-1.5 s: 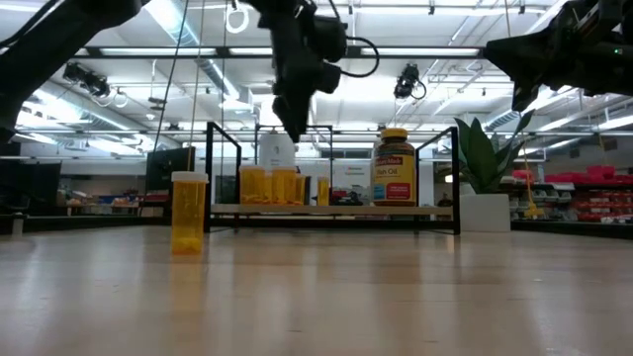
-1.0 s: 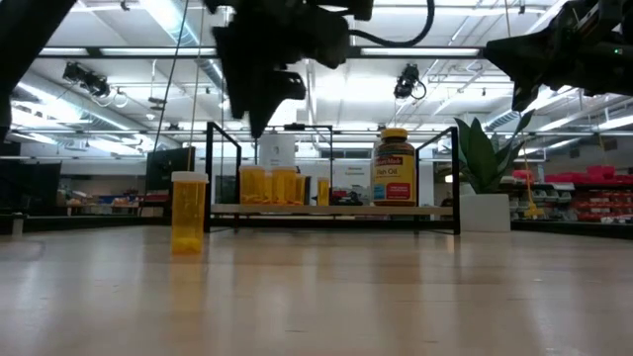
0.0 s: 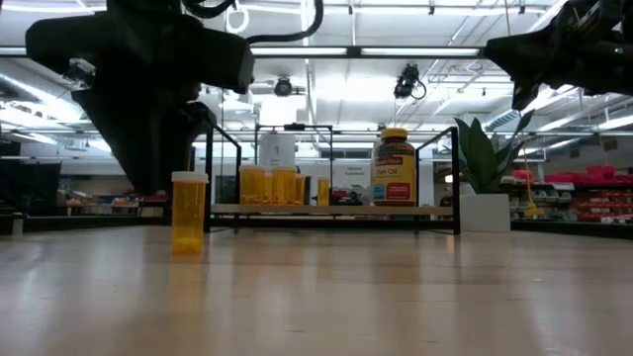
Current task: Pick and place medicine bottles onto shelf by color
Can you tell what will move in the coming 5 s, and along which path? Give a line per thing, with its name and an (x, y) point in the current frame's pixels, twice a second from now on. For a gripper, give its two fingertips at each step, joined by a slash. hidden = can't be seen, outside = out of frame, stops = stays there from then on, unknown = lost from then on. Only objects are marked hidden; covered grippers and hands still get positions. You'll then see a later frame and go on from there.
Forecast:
amber pill bottle with white cap: (188, 213) (188, 213) (188, 213) (232, 186) (306, 141) (323, 147) (325, 165) (328, 183) (329, 187) stops
robot's left gripper: (169, 196)/(144, 194) (201, 213)/(172, 207) (205, 216)/(183, 215) (208, 215)/(199, 215) (301, 153)/(301, 149) (346, 124)/(350, 121) (349, 170)/(354, 170) (335, 192)/(340, 192) (333, 193)/(338, 193) (328, 193)/(338, 194) (333, 156)/(341, 156)

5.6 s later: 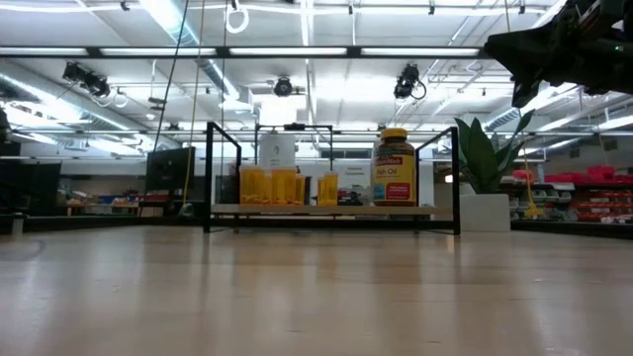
robot's left gripper: (299, 8)/outside (234, 33)/(235, 23) (214, 77)/(217, 69) (191, 87)/(191, 77) (178, 127)/(178, 118) (177, 126)/(177, 118) (177, 126)/(176, 120) (179, 116)/(178, 111) stops

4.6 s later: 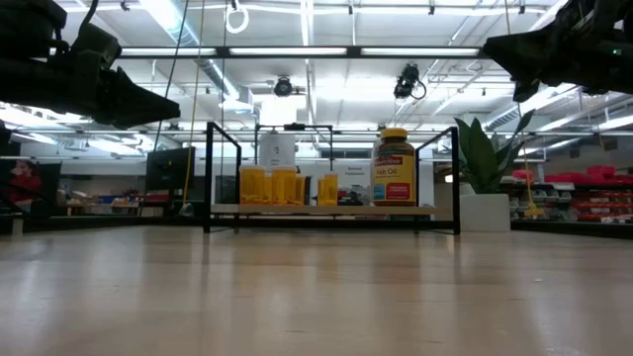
robot's right gripper: (487, 42)/(484, 47) (494, 21)/(491, 26) (481, 50)/(480, 54) (475, 78)/(474, 82) stops

